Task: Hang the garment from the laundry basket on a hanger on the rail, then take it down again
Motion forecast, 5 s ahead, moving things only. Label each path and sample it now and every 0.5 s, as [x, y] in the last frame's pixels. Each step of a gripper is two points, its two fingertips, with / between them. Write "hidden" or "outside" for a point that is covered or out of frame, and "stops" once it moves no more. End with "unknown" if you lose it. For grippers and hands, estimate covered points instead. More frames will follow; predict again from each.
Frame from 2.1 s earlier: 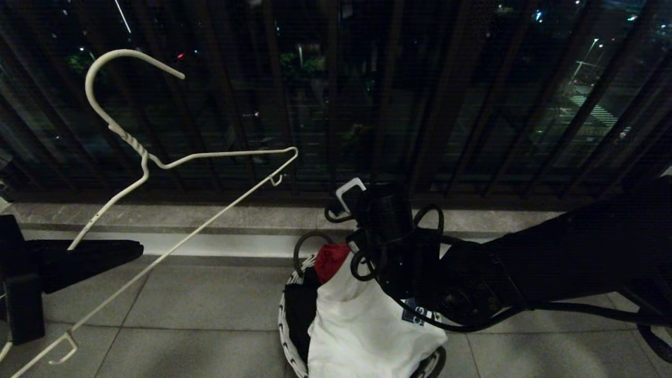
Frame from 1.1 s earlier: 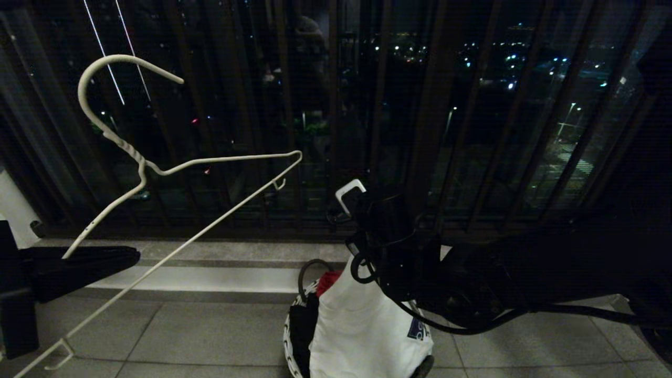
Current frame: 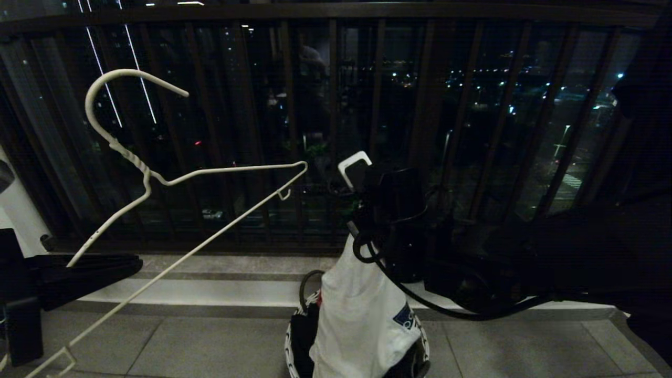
white wire hanger: [145, 220] [162, 255] [193, 281] [205, 270] [212, 260] [206, 254] [210, 248] [224, 242] [245, 230] [260, 214] [274, 198]
white printed T-shirt: [363, 320] [361, 303] [362, 296] [357, 302] [353, 307] [351, 307] [347, 307] [342, 305] [335, 296] [329, 285] [322, 274]
robot's left gripper: [140, 257]/[143, 260] [149, 291]/[151, 295] [179, 323]/[181, 328] [190, 311]/[192, 315] [194, 284]/[197, 287] [185, 276]/[188, 279] [187, 267]/[191, 269] [213, 253]/[216, 255] [243, 246]/[246, 248] [254, 232]/[257, 234] [260, 220]/[263, 222]
robot's right gripper: [371, 200]/[372, 199] [382, 165]/[383, 165] [377, 167]/[378, 167] [362, 177]/[363, 177] [354, 184]/[355, 183] [357, 187]/[359, 187] [346, 191]/[347, 190] [324, 184]/[325, 184] [304, 174]/[305, 174] [279, 178]/[281, 177] [261, 180]/[263, 180]

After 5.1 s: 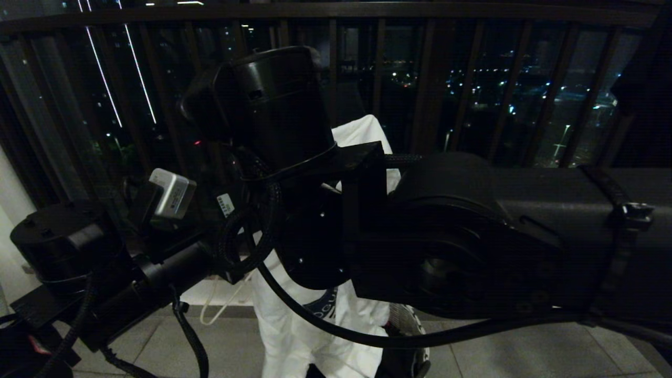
white wire hanger: [278, 194] [274, 190] [270, 186] [266, 189] [262, 204] [258, 220] [246, 244] [234, 263] [233, 273] [235, 280] [234, 279]
white printed T-shirt: [320, 271] [318, 269] [316, 266] [315, 267] [314, 273] [313, 280] [309, 293] [306, 306] [308, 313] [313, 318] [315, 316]
robot's left gripper: [261, 214]/[264, 215] [263, 214]/[266, 215] [256, 202]/[259, 203] [249, 198]/[252, 199] [254, 207]/[257, 208] [252, 240]/[254, 242] [234, 269]/[235, 271] [225, 291]/[225, 295] [223, 308]/[222, 312] [227, 314]/[226, 319] [227, 308]/[226, 313]
robot's right gripper: [259, 184]/[260, 183] [257, 183]/[258, 182] [245, 189]/[282, 173] [274, 188]/[327, 165] [332, 143]/[334, 142] [346, 137]/[347, 136] [329, 202]/[357, 157] [307, 242]/[336, 172] [316, 269]/[336, 184] [307, 287]/[322, 198] [301, 275]/[319, 191]

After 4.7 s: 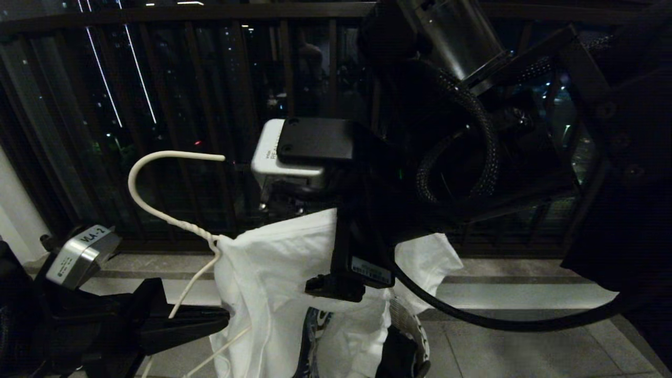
white wire hanger: [236, 283] [232, 275] [220, 267] [220, 263] [223, 265] [229, 269] [244, 266] [274, 262] [308, 222] [326, 186] [327, 169]
white printed T-shirt: [315, 320] [314, 312] [307, 304] [305, 303] [309, 306] [327, 311] [341, 313] [365, 313] [385, 286] [393, 262] [392, 251]
robot's left gripper: [228, 313]/[227, 317] [226, 305]/[224, 309] [213, 297]/[211, 302] [207, 290]/[205, 295] [208, 288]/[206, 293] [204, 283]/[202, 287] [208, 270]/[196, 300] [183, 218]/[177, 251] [149, 179]/[145, 198] [151, 172]/[138, 170] [223, 200]/[223, 199]
robot's right gripper: [303, 290]/[318, 201] [297, 263]/[318, 184] [296, 269]/[317, 190] [297, 270]/[318, 191] [297, 254]/[313, 200] [307, 233]/[309, 225] [310, 234]/[311, 227] [337, 236]/[338, 230] [370, 210]/[372, 205] [379, 172]/[381, 168] [379, 154]/[381, 150]

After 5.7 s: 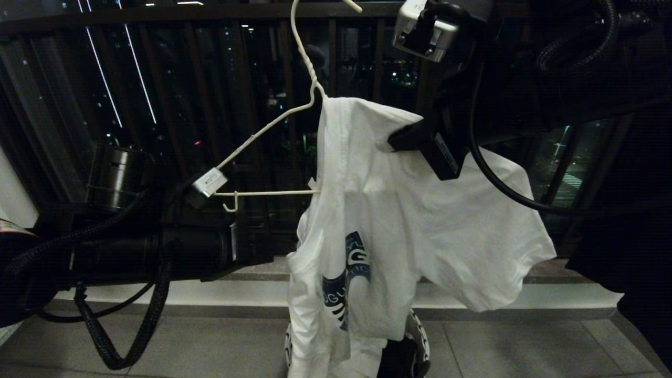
white wire hanger: [328, 147] [329, 143] [332, 139] [338, 136] [350, 131] [360, 134] [367, 146] [367, 160] [338, 184] [300, 161] [286, 136]
white printed T-shirt: [391, 236] [394, 233] [396, 231] [396, 229] [399, 225] [404, 225] [404, 233] [399, 243] [373, 262] [334, 251] [299, 236]
robot's left gripper: [274, 256]/[297, 245] [279, 254]/[313, 241] [266, 256]/[309, 249] [254, 237]/[286, 230] [261, 227]/[262, 226] [247, 217]/[249, 216] [238, 212]/[239, 211] [224, 198]/[225, 198] [218, 185]/[219, 184] [214, 146]/[216, 145] [233, 91]/[234, 90]
robot's right gripper: [383, 145]/[385, 141] [384, 143]/[386, 139] [384, 139]/[387, 135] [391, 137]/[393, 133] [403, 131]/[406, 127] [420, 130]/[423, 126] [430, 140]/[433, 135] [432, 159]/[434, 155] [393, 182]/[395, 178] [359, 171]/[362, 167] [337, 168]/[340, 166]

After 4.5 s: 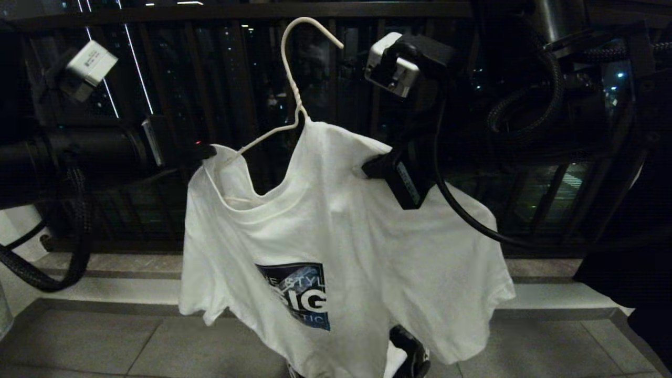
white wire hanger: [301, 163] [287, 138] [278, 129] [270, 120] [257, 110] [248, 106] [247, 108] [249, 107] [256, 125] [268, 149] [269, 157]
white printed T-shirt: [336, 252] [302, 237] [298, 231] [295, 225] [278, 222] [271, 221] [273, 222] [277, 221] [291, 235] [315, 254] [318, 259]
robot's left gripper: [214, 150]/[216, 149] [229, 94]/[231, 93] [259, 66]/[261, 65] [271, 57]/[273, 55] [265, 54]/[267, 53] [252, 50]/[254, 49] [245, 72]/[247, 71] [229, 91]/[231, 90] [209, 103]/[228, 94] [127, 113]/[167, 94] [75, 116]/[118, 107]
robot's right gripper: [359, 172]/[362, 169] [338, 169]/[342, 166] [319, 169]/[323, 167] [313, 167]/[318, 165] [302, 156]/[307, 155] [296, 156]/[300, 155] [294, 153]/[298, 151] [299, 147]/[303, 146] [302, 145]/[306, 144] [306, 147]/[309, 146] [307, 153]/[310, 152]

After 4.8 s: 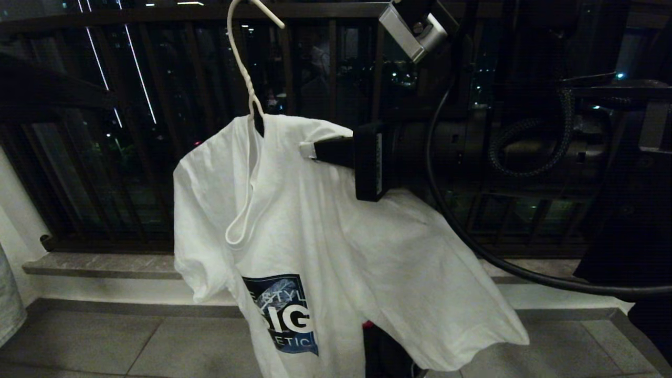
white printed T-shirt: [317, 258] [319, 260] [321, 256] [322, 257] [322, 257] [320, 257] [318, 259] [312, 262] [304, 262] [293, 261] [284, 259]
robot's left gripper: [71, 114]/[122, 98] [98, 118]/[115, 118] [130, 157]/[130, 158] [180, 137]/[181, 150] [199, 131]/[201, 158] [224, 144]/[226, 175] [236, 154]/[237, 179] [238, 165]/[238, 169] [237, 163]/[237, 167] [235, 157]/[234, 160] [233, 155]/[233, 157]
robot's right gripper: [307, 152]/[310, 151] [310, 155]/[313, 154] [316, 149]/[319, 148] [316, 151]/[319, 150] [316, 150]/[319, 149] [315, 150]/[317, 149] [309, 152]/[312, 151] [308, 155]/[311, 154] [305, 158]/[313, 155] [294, 163]/[327, 149] [306, 135]/[349, 124]

